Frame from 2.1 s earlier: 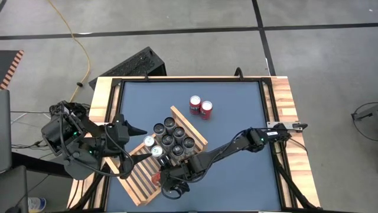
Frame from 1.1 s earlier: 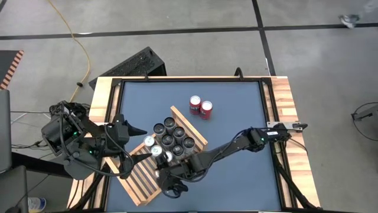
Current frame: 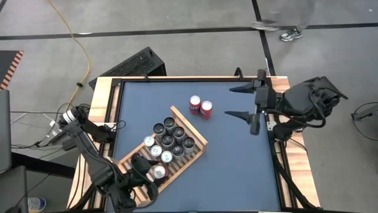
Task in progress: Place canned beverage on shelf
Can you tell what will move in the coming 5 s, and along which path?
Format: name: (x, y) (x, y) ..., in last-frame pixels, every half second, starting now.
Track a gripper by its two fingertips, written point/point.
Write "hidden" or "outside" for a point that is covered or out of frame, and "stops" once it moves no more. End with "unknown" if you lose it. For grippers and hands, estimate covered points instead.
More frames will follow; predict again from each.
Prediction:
red beverage can: (161, 174) (161, 174) (161, 173) (159, 176) (153, 175) (144, 167) (139, 160) (139, 158) stops
robot's left gripper: (161, 163)/(169, 178) (161, 160)/(168, 175) (163, 165)/(169, 179) (160, 169)/(167, 181) (154, 169)/(161, 179) (144, 159)/(151, 168) (139, 156)/(146, 163) (138, 151)/(145, 159) (134, 149)/(143, 156) stops
robot's right gripper: (227, 109)/(230, 90) (227, 114)/(229, 96) (228, 115)/(230, 96) (228, 115)/(230, 96) (229, 115)/(231, 96) stops

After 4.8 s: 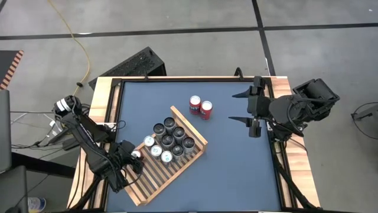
robot's left gripper: (135, 150)/(143, 156) (135, 149)/(144, 156) (134, 148)/(144, 155) (135, 146)/(145, 153) (145, 146)/(154, 154) (147, 154)/(157, 164) (145, 155)/(153, 166) (145, 154)/(153, 166) (145, 147)/(154, 158) (161, 141)/(166, 150) (171, 153)/(171, 153)
robot's right gripper: (230, 115)/(232, 97) (231, 118)/(232, 100) (231, 118)/(232, 100) (230, 117)/(231, 99) (218, 121)/(217, 105) (186, 158)/(182, 143) (169, 174)/(166, 159) (166, 167)/(164, 154) (168, 165)/(166, 151) (211, 126)/(214, 111) (233, 106)/(234, 99)

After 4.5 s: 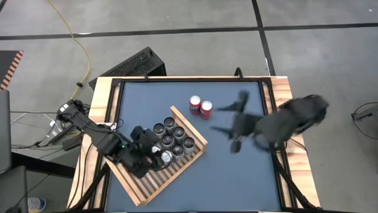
robot's left gripper: (161, 141)/(166, 150) (171, 153)/(171, 153) (170, 152)/(170, 152) (169, 156)/(169, 156) (167, 162)/(167, 162) (166, 164)/(166, 164) (166, 161)/(166, 161) (172, 166)/(173, 171) (170, 152)/(173, 164) (170, 153)/(171, 165) (170, 150)/(171, 162)
robot's right gripper: (211, 126)/(214, 111) (233, 106)/(234, 99) (232, 110)/(233, 104) (232, 110)/(232, 105) (232, 111)/(233, 105) (232, 111)/(233, 105) (233, 111)/(233, 106) (234, 119)/(234, 112) (236, 119)/(235, 112) stops

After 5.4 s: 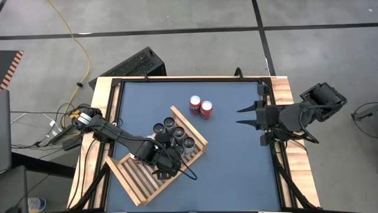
robot's left gripper: (171, 150)/(172, 162) (171, 151)/(171, 163) (167, 152)/(168, 164) (167, 148)/(168, 160) (168, 152)/(169, 163) (167, 153)/(170, 164) (167, 151)/(170, 162) (166, 149)/(168, 160) (167, 151)/(170, 162) (170, 153)/(173, 164) (170, 160)/(175, 171)

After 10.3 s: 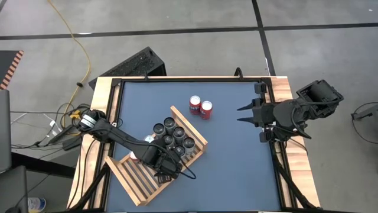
robot's left gripper: (165, 157)/(167, 167) (165, 157)/(167, 167) (165, 156)/(167, 168) (165, 158)/(167, 169) (164, 159)/(166, 170) (165, 156)/(167, 168) (164, 157)/(168, 170) (165, 155)/(168, 170) (166, 154)/(170, 169) (147, 158)/(157, 170) (156, 154)/(167, 164)

